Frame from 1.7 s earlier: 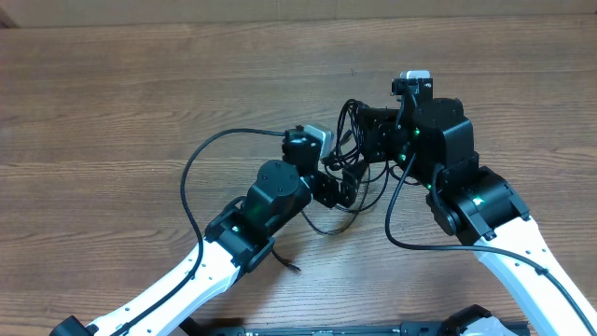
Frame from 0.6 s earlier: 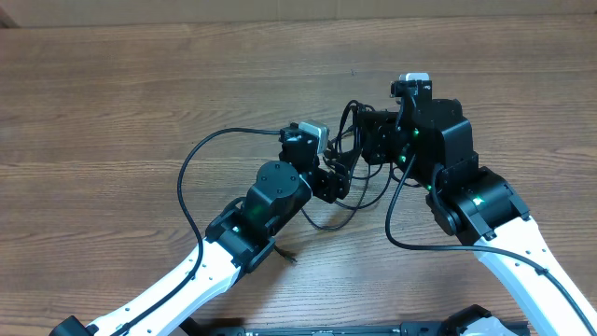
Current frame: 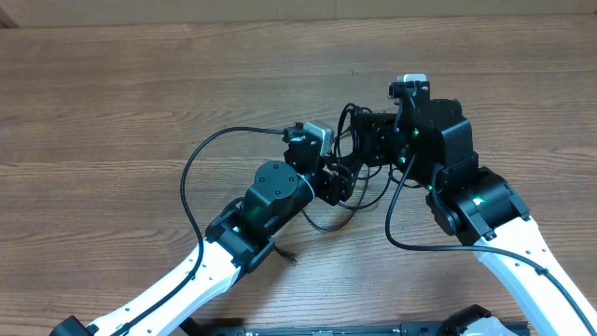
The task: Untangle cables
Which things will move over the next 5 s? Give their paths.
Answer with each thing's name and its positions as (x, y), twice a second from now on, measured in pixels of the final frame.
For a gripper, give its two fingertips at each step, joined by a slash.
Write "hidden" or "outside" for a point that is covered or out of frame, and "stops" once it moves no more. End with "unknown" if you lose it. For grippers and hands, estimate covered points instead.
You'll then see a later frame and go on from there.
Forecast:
robot's left gripper: (335, 137)/(365, 153) (346, 143)/(352, 146) (346, 146)/(346, 146) (330, 146)/(330, 146) (328, 139)/(359, 150) (336, 142)/(365, 155) (345, 147)/(358, 153) (352, 150)/(352, 150) (352, 150)/(352, 150) (355, 147)/(355, 147) (350, 144)/(350, 144)
robot's right gripper: (360, 118)/(360, 118) (357, 120)/(357, 120) (356, 121)/(356, 121) (356, 121)/(356, 121) (356, 121)/(356, 121) (356, 121)/(356, 121) (352, 123)/(353, 123) (353, 123)/(353, 123) (337, 128)/(381, 120) (345, 129)/(377, 124) (346, 132)/(375, 128)

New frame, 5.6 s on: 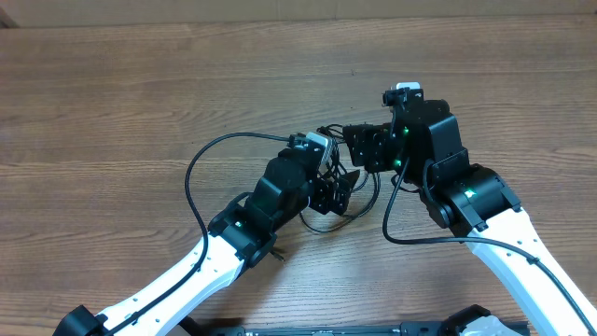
robot's left gripper: (316, 153)/(357, 173) (281, 148)/(326, 157) (257, 142)/(301, 144) (256, 147)/(300, 149) stops
robot's right gripper: (348, 132)/(382, 128) (347, 130)/(384, 128) (340, 131)/(373, 129) (333, 138)/(364, 131) (333, 143)/(361, 134) (334, 142)/(355, 136) (332, 142)/(349, 137) (328, 142)/(344, 137) (328, 142)/(344, 137) (324, 146)/(346, 138) (325, 141)/(342, 136)

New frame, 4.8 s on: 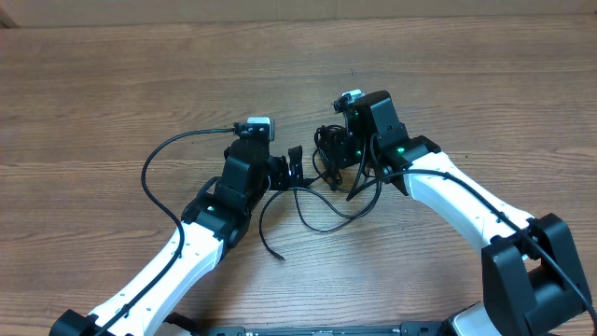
tangled black cables: (330, 178) (330, 178) (330, 178) (330, 178) (330, 178) (329, 178) (329, 171) (327, 153) (327, 133) (329, 142) (329, 145)
robot's right gripper: (323, 144)/(345, 136) (328, 140)/(338, 137) (333, 139)/(333, 139) (332, 139)/(334, 139) (328, 141)/(336, 138) (332, 140)/(332, 140) (333, 142)/(333, 142) (333, 104)/(333, 104) (325, 80)/(325, 80) (326, 90)/(326, 90) (326, 91)/(326, 91)

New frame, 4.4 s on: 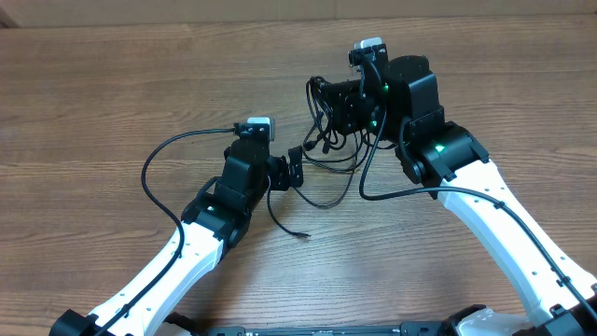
tangled black cables: (328, 142) (329, 144) (330, 147) (327, 153) (323, 158) (317, 161) (315, 162) (315, 162) (315, 162) (318, 163) (333, 164)
robot's left gripper: (256, 147)/(300, 149) (256, 146)/(300, 148) (257, 150)/(299, 146) (254, 162)/(296, 155) stops
robot's right gripper: (326, 90)/(326, 90) (326, 91)/(326, 91) (327, 92)/(327, 92) (339, 104)/(339, 104) (330, 119)/(344, 117) (321, 115)/(345, 112) (310, 106)/(335, 101) (297, 115)/(321, 108) (284, 129)/(307, 119) (304, 131)/(304, 131) (337, 148)/(337, 148)

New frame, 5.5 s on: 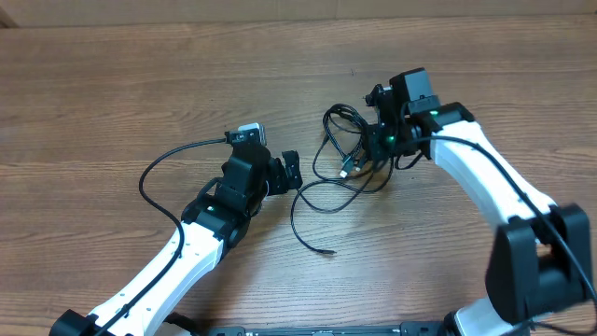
tangled black cables: (347, 165) (347, 174) (347, 182) (348, 186) (348, 186) (348, 186) (348, 186) (348, 186) (348, 186) (348, 186) (344, 174)
robot's right gripper: (366, 146)/(366, 146) (361, 155)/(361, 155) (351, 184)/(375, 172) (339, 145)/(368, 125) (334, 152)/(362, 132) (332, 159)/(358, 139) (333, 160)/(358, 141) (325, 162)/(348, 141) (328, 161)/(343, 148) (335, 155)/(335, 155) (337, 151)/(337, 151)

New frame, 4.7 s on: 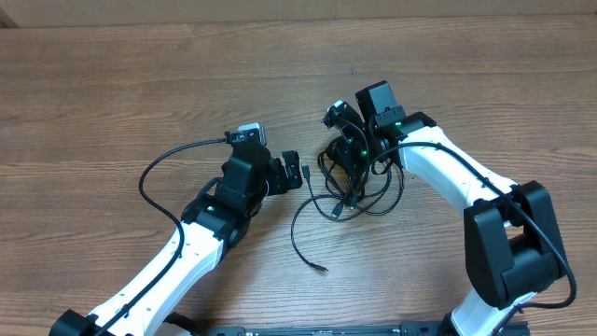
tangled black cables: (348, 187) (341, 165) (335, 144) (332, 135) (335, 145) (338, 147) (338, 148) (335, 150) (332, 150) (330, 150) (326, 146)
robot's left gripper: (254, 162)/(296, 155) (254, 162)/(296, 155) (254, 162)/(296, 155) (255, 161)/(297, 154) (277, 132)/(318, 134) (302, 110)/(341, 136) (289, 103)/(332, 127) (283, 96)/(328, 116) (282, 99)/(326, 117) (263, 97)/(310, 107) (244, 100)/(292, 103)
robot's right gripper: (335, 155)/(335, 155) (336, 129)/(336, 129) (332, 86)/(332, 86) (328, 70)/(328, 70) (340, 78)/(340, 78) (345, 83)/(345, 83) (341, 85)/(341, 85) (330, 85)/(330, 85) (326, 86)/(326, 86) (320, 86)/(320, 86) (319, 86)/(319, 86)

